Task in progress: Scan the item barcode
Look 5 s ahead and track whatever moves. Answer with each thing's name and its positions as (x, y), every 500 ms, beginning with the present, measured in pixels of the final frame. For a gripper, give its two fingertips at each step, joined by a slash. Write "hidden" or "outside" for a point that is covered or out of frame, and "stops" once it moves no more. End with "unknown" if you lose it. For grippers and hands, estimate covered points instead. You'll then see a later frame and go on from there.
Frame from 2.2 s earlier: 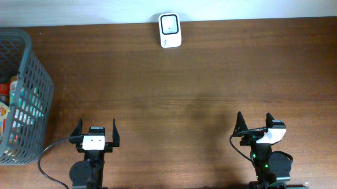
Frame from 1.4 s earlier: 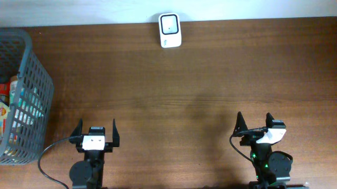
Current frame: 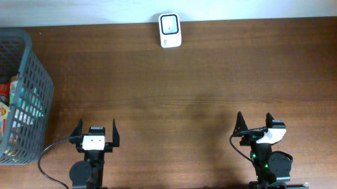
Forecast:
robot's left gripper: (81, 120)/(111, 120) (81, 120)/(111, 120) (81, 120)/(111, 120) (81, 119)/(111, 120) (77, 114)/(109, 116) (60, 77)/(100, 84) (58, 43)/(98, 51) outside outside outside/(8, 121) outside

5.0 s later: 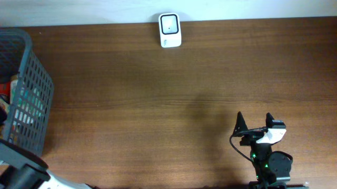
pale yellow snack bag: (3, 118) (51, 106) (98, 94) (132, 100) (144, 102) stops
robot's left gripper: outside outside (104, 76)/(104, 76) (124, 89)/(137, 89) (123, 55)/(150, 55) outside/(4, 32) outside/(3, 69) (0, 99)/(19, 91) (17, 97)/(20, 96) (22, 95)/(24, 94) (23, 94)/(24, 94)

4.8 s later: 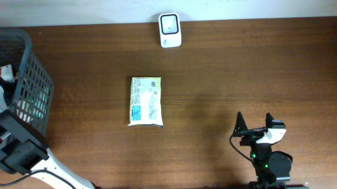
small teal tissue pack: hidden hidden hidden hidden (161, 81) hidden (174, 101) stops
white tube with gold cap: (18, 98) (18, 98) (18, 98) (18, 98) (18, 98) (18, 98) (18, 98) (18, 98) (18, 98) (18, 98) (7, 79)
robot's left gripper: (24, 94)/(24, 94) (23, 94)/(25, 93) (11, 83)/(12, 82) (38, 55)/(40, 55) (157, 85)/(158, 85) (173, 91)/(193, 99) (49, 20)/(89, 18) outside (10, 96)/(30, 89) (20, 97)/(20, 97) outside

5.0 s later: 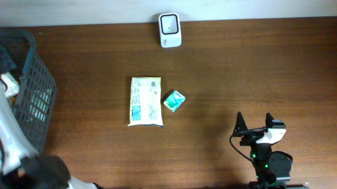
pale yellow snack bag: (146, 102) (146, 102) (146, 102) (146, 102) (146, 102) (146, 102) (146, 102) (146, 102) (146, 102) (146, 102) (159, 104)
white tube with gold cap: (7, 79) (97, 55) (106, 72) (114, 89) (121, 102) (121, 102) (121, 102) (121, 102) (121, 102) (121, 102) (136, 103)
mint green pouch: (41, 104) hidden hidden hidden (41, 104) (41, 104) (41, 104) (56, 87) (75, 66) (102, 94) (123, 100)
robot's left gripper: outside (96, 56)/(96, 56) (116, 100)/(118, 100) (82, 49)/(112, 46) outside (9, 106)/(30, 90) (29, 111)/(42, 100) (31, 97)/(31, 97) (59, 49)/(59, 49) (100, 90)/(100, 90) (122, 96)/(126, 95)

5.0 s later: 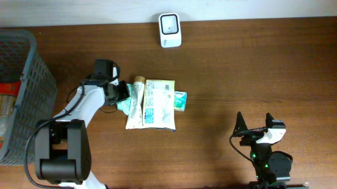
mint green pouch: (123, 100) (116, 104) stops
orange spaghetti packet: (5, 113) (5, 113) (5, 113) (5, 113) (5, 113) (4, 108) (31, 101) (100, 97) (168, 94) (197, 94) (200, 96)
robot's left gripper: (122, 96)/(126, 95) (92, 76)/(118, 70) outside outside/(7, 95) outside/(12, 108) outside/(5, 116) outside (104, 39)/(104, 39) (188, 81)/(188, 81) (172, 72)/(197, 72) (39, 54)/(73, 50)

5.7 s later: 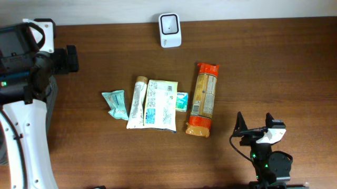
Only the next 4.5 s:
orange spaghetti packet: (203, 100) (203, 100) (203, 100) (202, 100) (201, 100) (202, 96) (206, 72) (202, 51) (198, 30) (203, 65)
robot's right gripper: (239, 113)/(265, 113) (237, 113)/(263, 112) (230, 100)/(256, 96) (206, 99)/(221, 103) (200, 99)/(205, 100) (210, 95)/(210, 95) (209, 79)/(209, 79) (201, 63)/(201, 63) (203, 31)/(203, 32) (203, 64)/(203, 64)

